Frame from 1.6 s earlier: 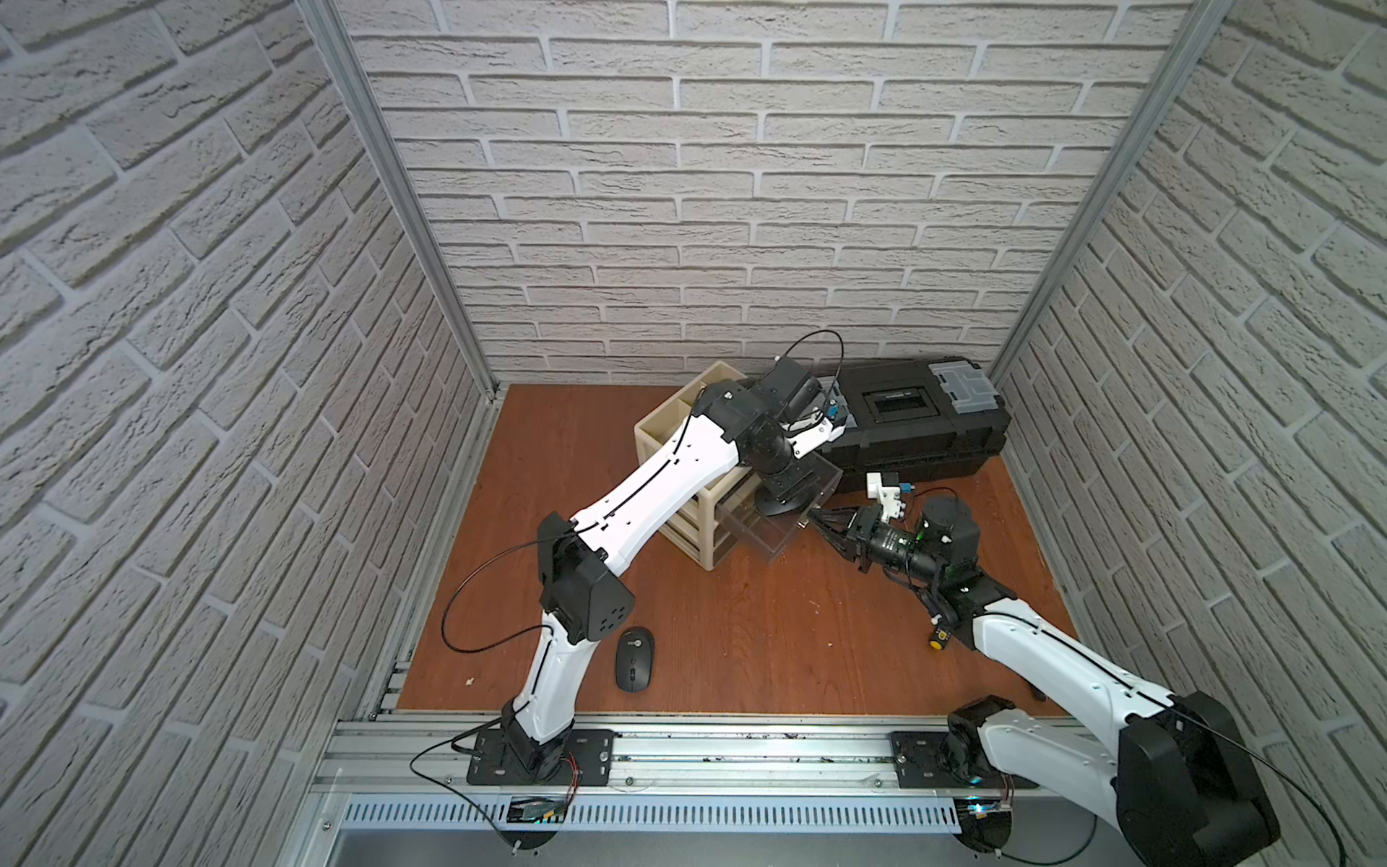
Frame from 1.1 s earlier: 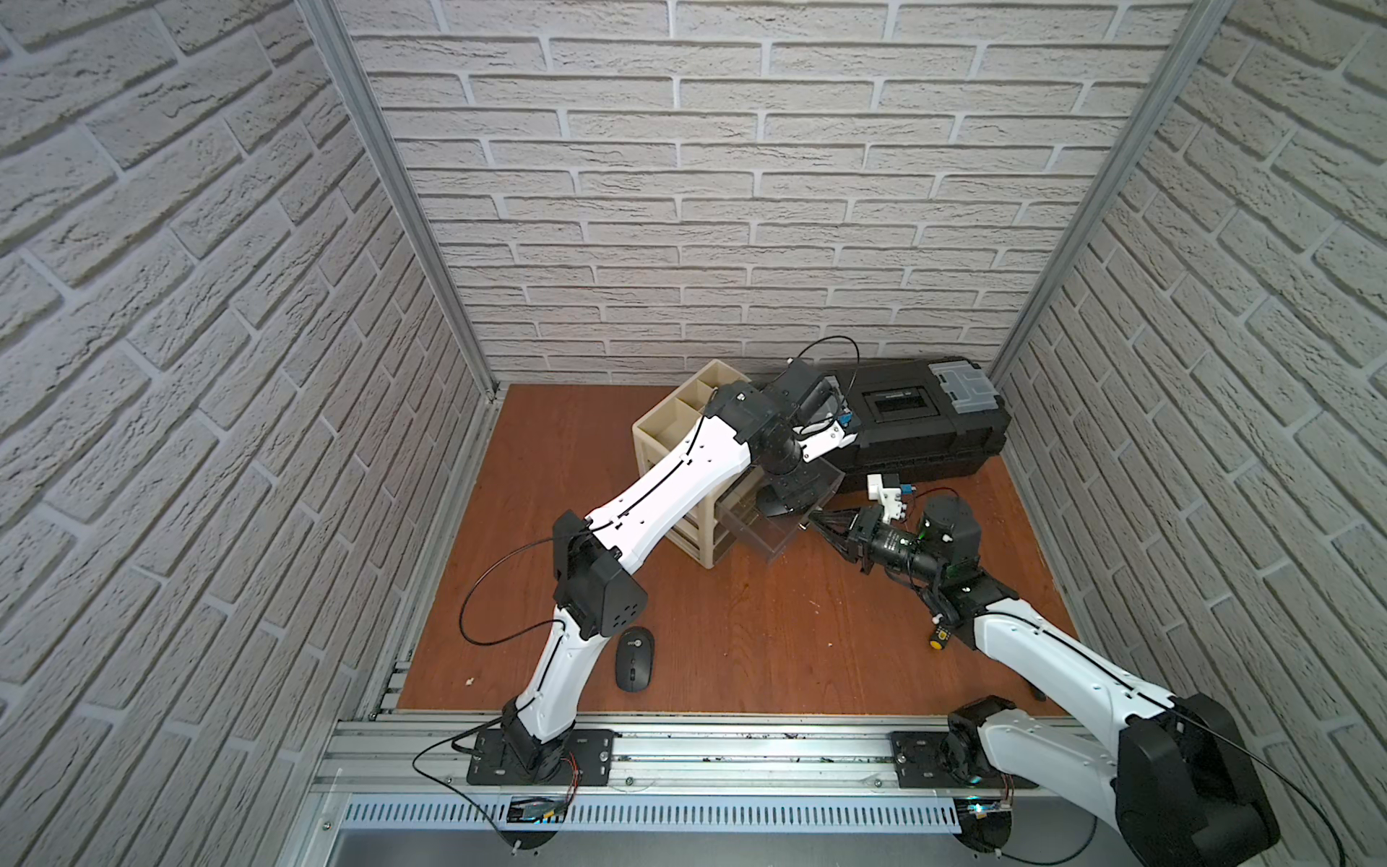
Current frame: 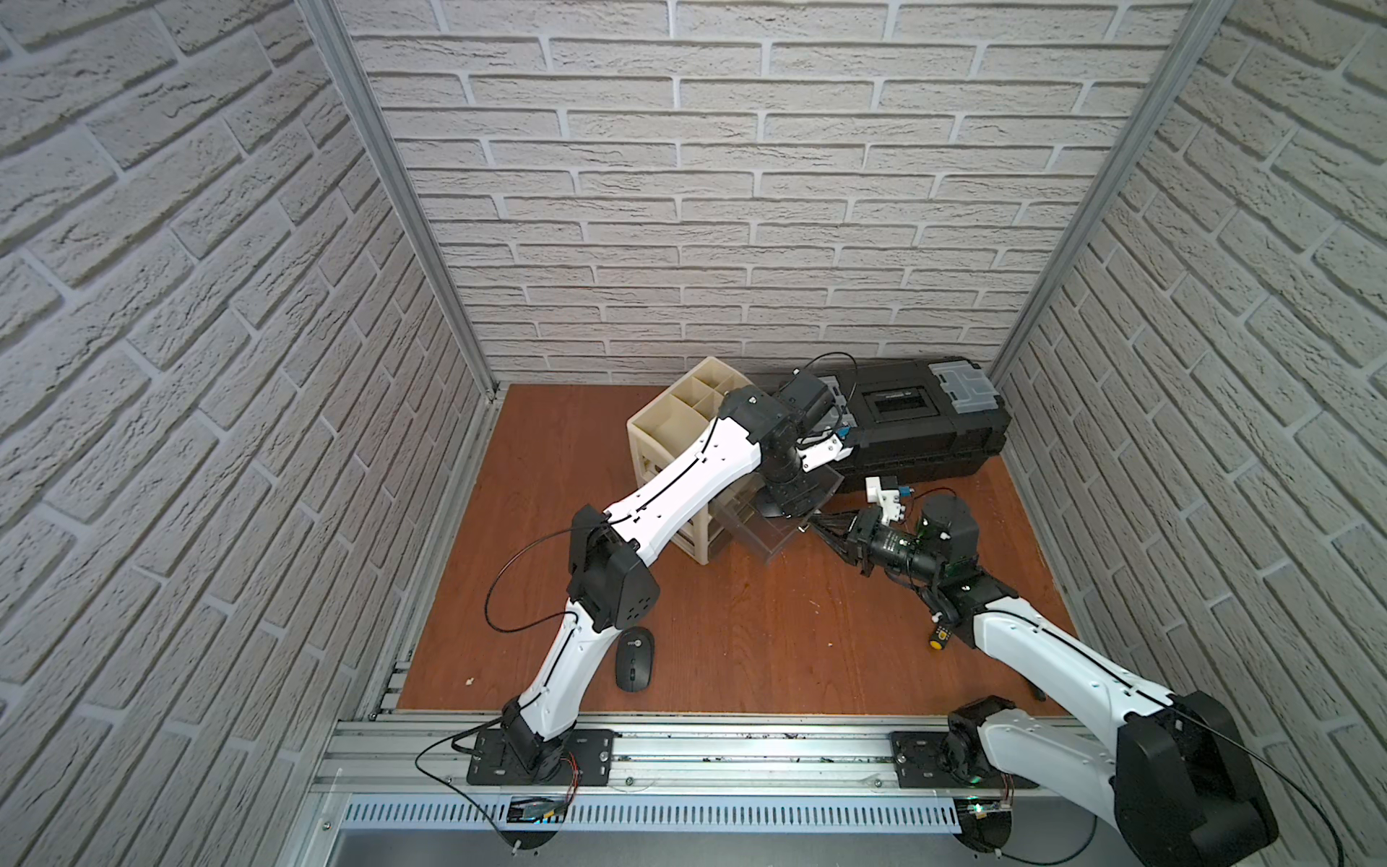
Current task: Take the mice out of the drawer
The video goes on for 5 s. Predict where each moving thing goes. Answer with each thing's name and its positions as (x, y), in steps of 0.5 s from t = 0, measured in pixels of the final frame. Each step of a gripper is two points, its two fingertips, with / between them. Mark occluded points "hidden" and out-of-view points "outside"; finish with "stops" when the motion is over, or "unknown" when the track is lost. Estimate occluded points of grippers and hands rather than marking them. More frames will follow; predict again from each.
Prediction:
beige drawer organizer: (700, 460) (698, 458) (696, 456) (693, 455) (693, 455) (693, 454) (690, 452) (685, 450) (679, 447) stops
translucent plastic drawer: (778, 507) (776, 505) (774, 504) (772, 499) (772, 499) (771, 497) (768, 492) (763, 478) (755, 466) stops
black computer mouse: (780, 501) (778, 499) (777, 497) (774, 492) (774, 492) (774, 485) (775, 471) (743, 444) hidden hidden hidden
robot's left gripper: (784, 473)/(809, 513) (783, 475)/(806, 512) (779, 470)/(804, 510) (775, 467)/(798, 500) (775, 470)/(797, 502) (772, 475)/(794, 505) (778, 464)/(798, 492) (760, 420)/(787, 449) (674, 412)/(708, 431) (666, 523)/(707, 532) (663, 617)/(702, 617)
robot's right gripper: (811, 518)/(812, 523) (811, 516)/(811, 520) (808, 513)/(810, 518) (806, 504)/(807, 508) (806, 502)/(807, 507) (806, 502)/(807, 506) (804, 498)/(806, 503) (799, 484)/(800, 488) (786, 473)/(788, 477) stops

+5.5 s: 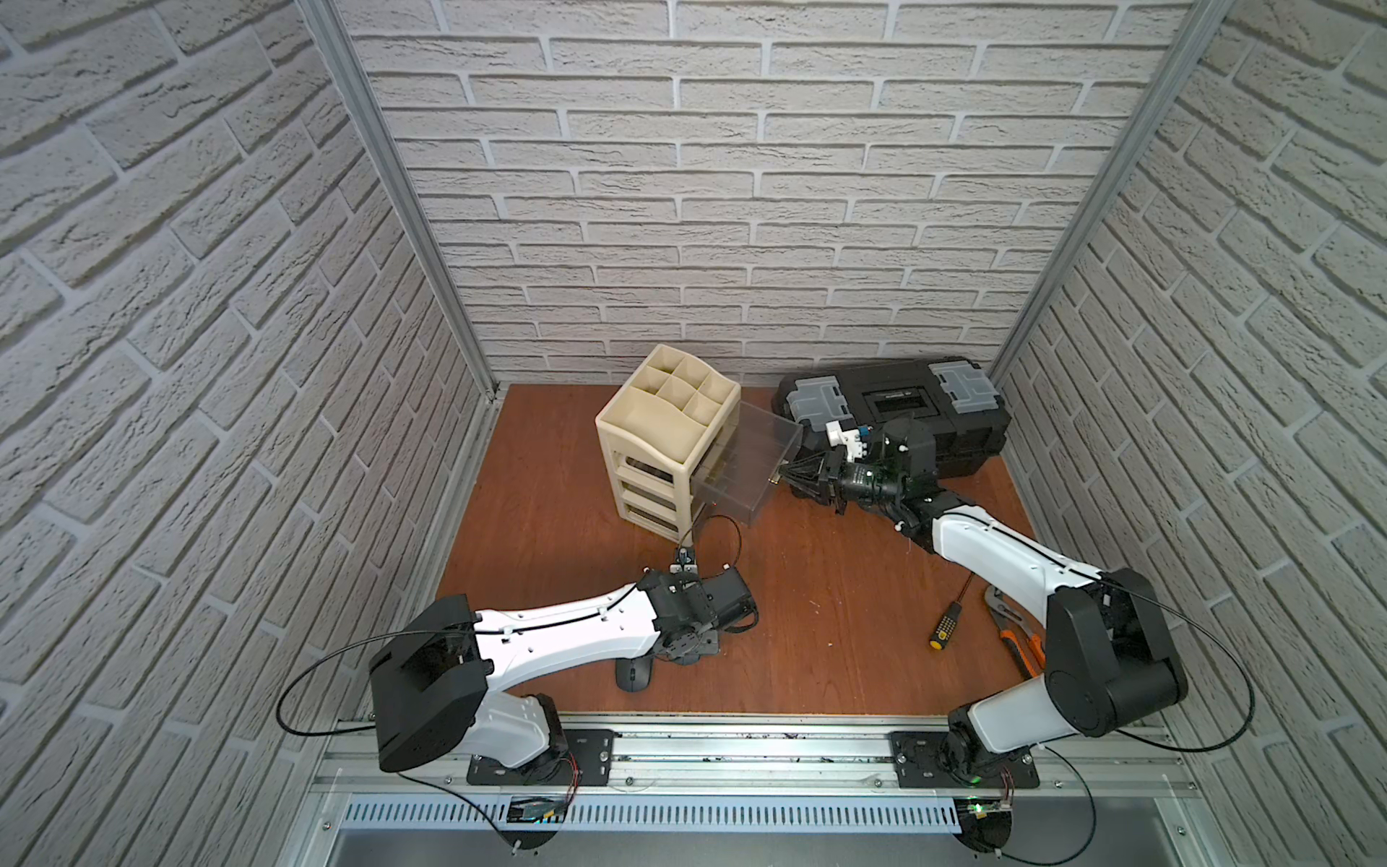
translucent plastic drawer: (748, 462) (748, 462) (748, 462) (748, 462) (748, 463) (747, 464) (741, 465) (730, 465) (708, 460) (674, 451) (672, 451)
robot's left gripper: (667, 631)/(703, 631) (665, 649)/(701, 648) (659, 658)/(696, 658) (667, 645)/(715, 645) (698, 541)/(758, 547) (621, 434)/(682, 435) (586, 392)/(641, 391) (627, 379)/(668, 379) (639, 382)/(678, 386) stops
robot's right gripper: (781, 470)/(782, 474) (780, 470)/(781, 475) (780, 471)/(781, 475) (780, 471)/(781, 475) (779, 475)/(781, 479) (778, 475)/(780, 479) (773, 475)/(775, 479) (761, 474)/(763, 478) (735, 457)/(736, 462) (705, 449)/(707, 453) (696, 450)/(698, 455)

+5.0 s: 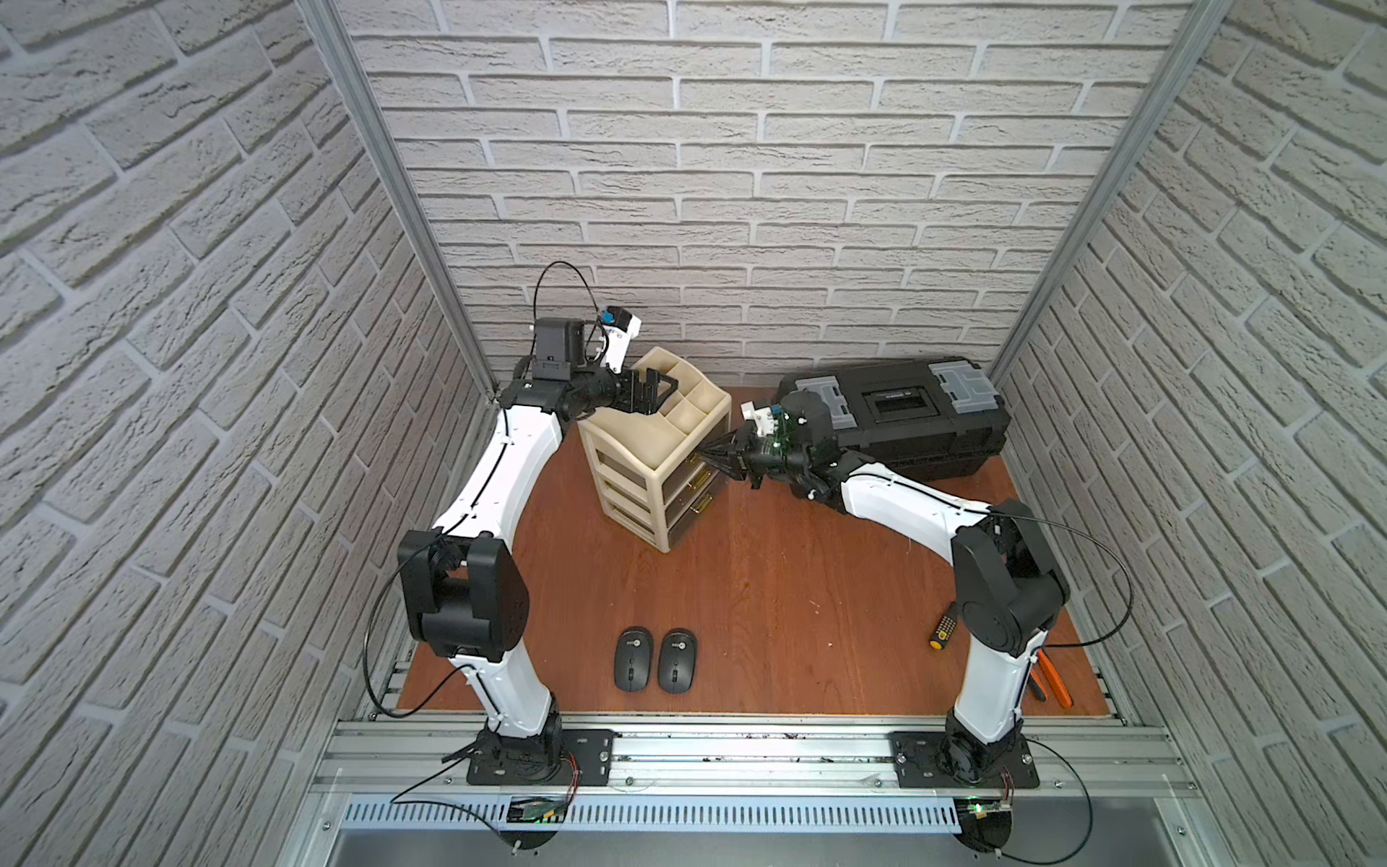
beige drawer organizer: (655, 447) (674, 457) (675, 458) (683, 460) stops
translucent plastic drawer: (672, 451) (685, 455) (686, 455) (693, 458) stops
translucent plastic drawer: (668, 475) (685, 483) (686, 484) (693, 486) (700, 488) (700, 488) (700, 488) (700, 488) (704, 491) (718, 501) (739, 513)
robot's left gripper: (641, 379)/(680, 387) (662, 382)/(698, 393) stops
robot's right gripper: (696, 450)/(698, 455) (710, 482)/(716, 492) (751, 498)/(756, 507) (755, 501)/(759, 510) (730, 505)/(734, 515) (724, 496)/(726, 506) (725, 495)/(726, 504) (729, 496)/(730, 504) (725, 499)/(725, 504) (744, 510)/(744, 515) (761, 525)/(760, 529)

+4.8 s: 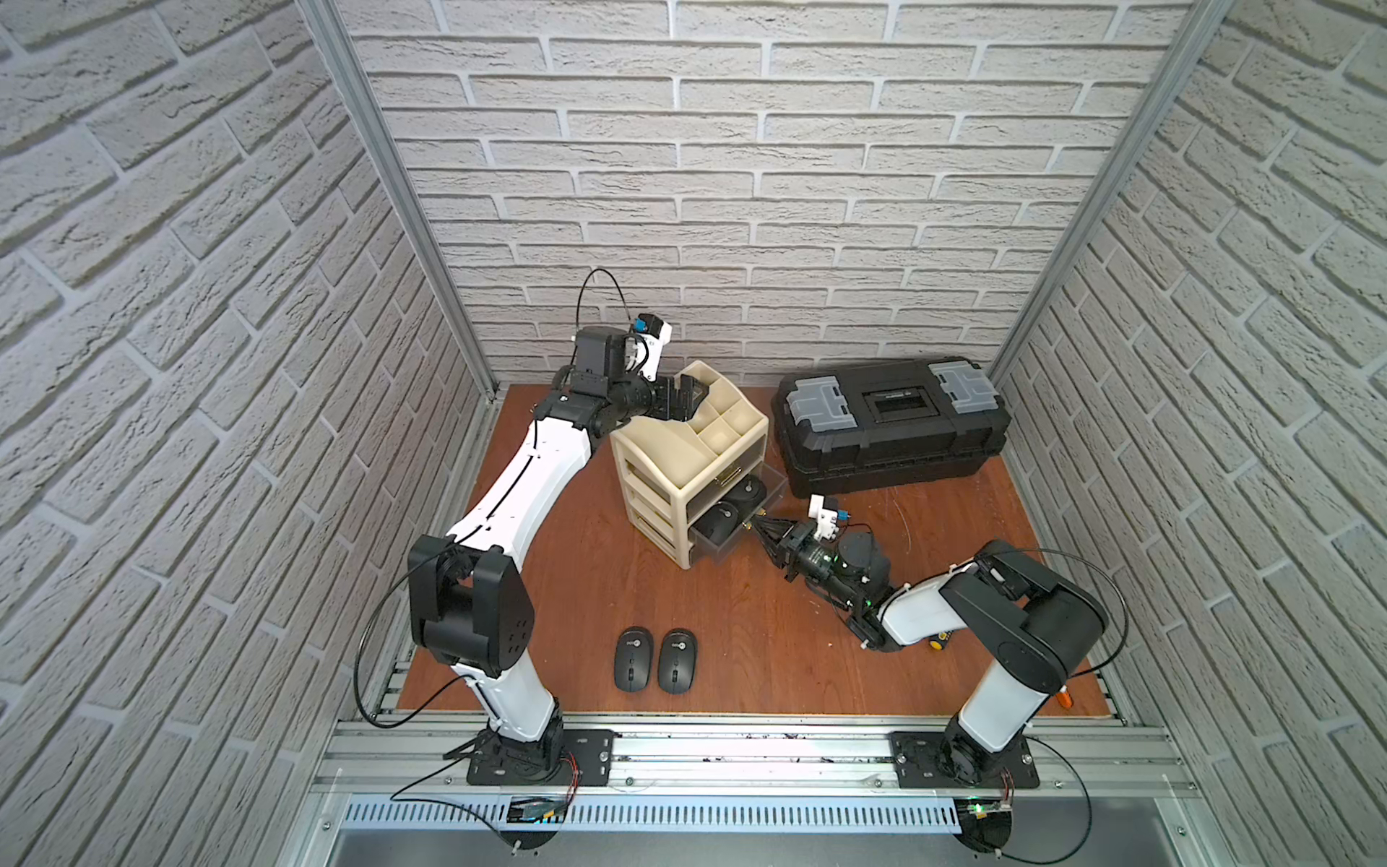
translucent plastic drawer: (732, 509) (748, 518) (754, 522) (759, 525) stops
black computer mouse: (720, 525) (737, 538) (745, 542) stops
black computer mouse: (743, 492) (754, 501) (763, 506) (769, 509) (769, 509) (769, 509) (769, 509) hidden hidden hidden hidden
robot's left gripper: (667, 389)/(709, 396) (665, 389)/(707, 395) (662, 394)/(704, 398) (652, 399)/(696, 400) (693, 408)/(740, 427) (731, 468)/(773, 490) (739, 486)/(778, 506) (742, 508)/(776, 526) (737, 526)/(776, 545) (747, 537)/(787, 553) (753, 540)/(786, 554)
robot's right gripper: (754, 519)/(753, 523) (773, 533)/(773, 537) (790, 542)/(792, 551) (813, 554)/(819, 566) (814, 562)/(814, 563) (793, 542)/(793, 543) stops

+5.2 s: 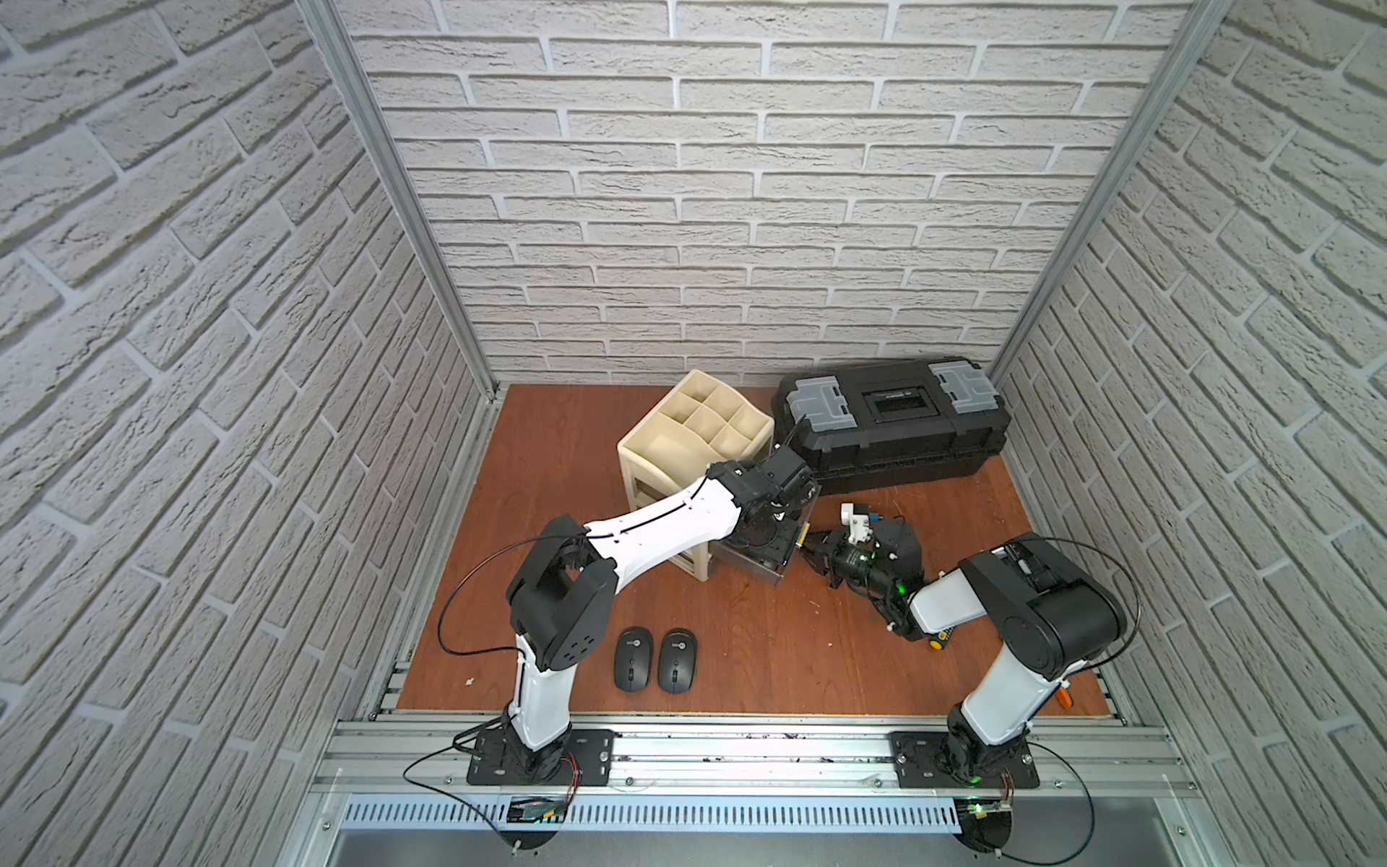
black computer mouse: (752, 535) (752, 528) (750, 520) hidden hidden (724, 663) stops
robot's left gripper: (753, 539)/(785, 553) (753, 529)/(785, 545) (756, 514)/(789, 533) (730, 568)/(769, 582) (706, 631)/(744, 639) (712, 648)/(748, 654) (708, 657)/(745, 662) (698, 657)/(743, 662) (743, 626)/(787, 647) (817, 542)/(841, 562) (789, 499)/(792, 501)

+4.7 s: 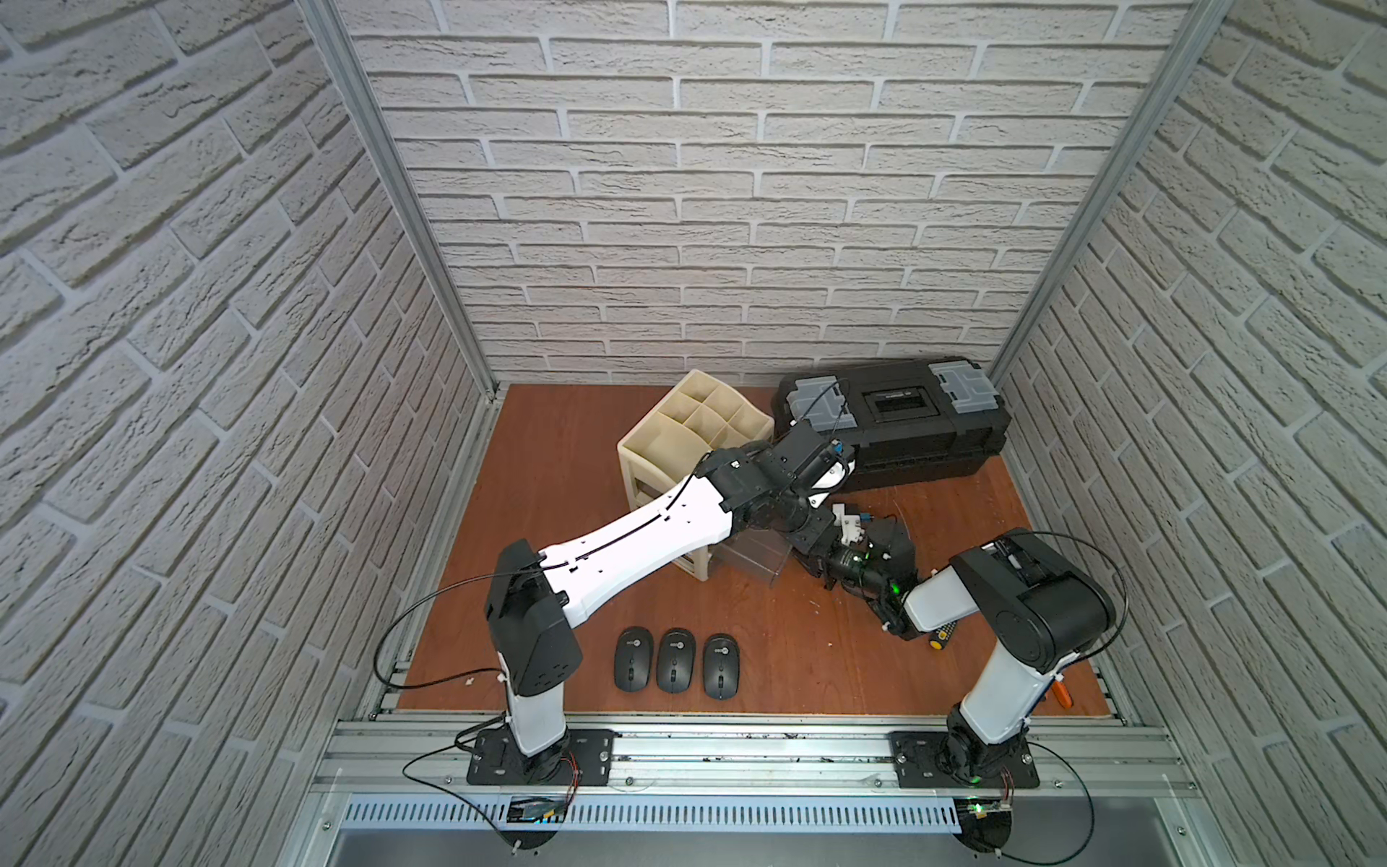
robot's left gripper: (808, 518)/(823, 530) (787, 484)/(788, 485) (786, 485)/(787, 486) (775, 483)/(776, 484) (771, 489)/(772, 490) (774, 500)/(775, 501) (773, 481)/(774, 483) (764, 509)/(765, 511) (763, 510)/(763, 511) (776, 498)/(777, 500) (758, 492)/(773, 511)

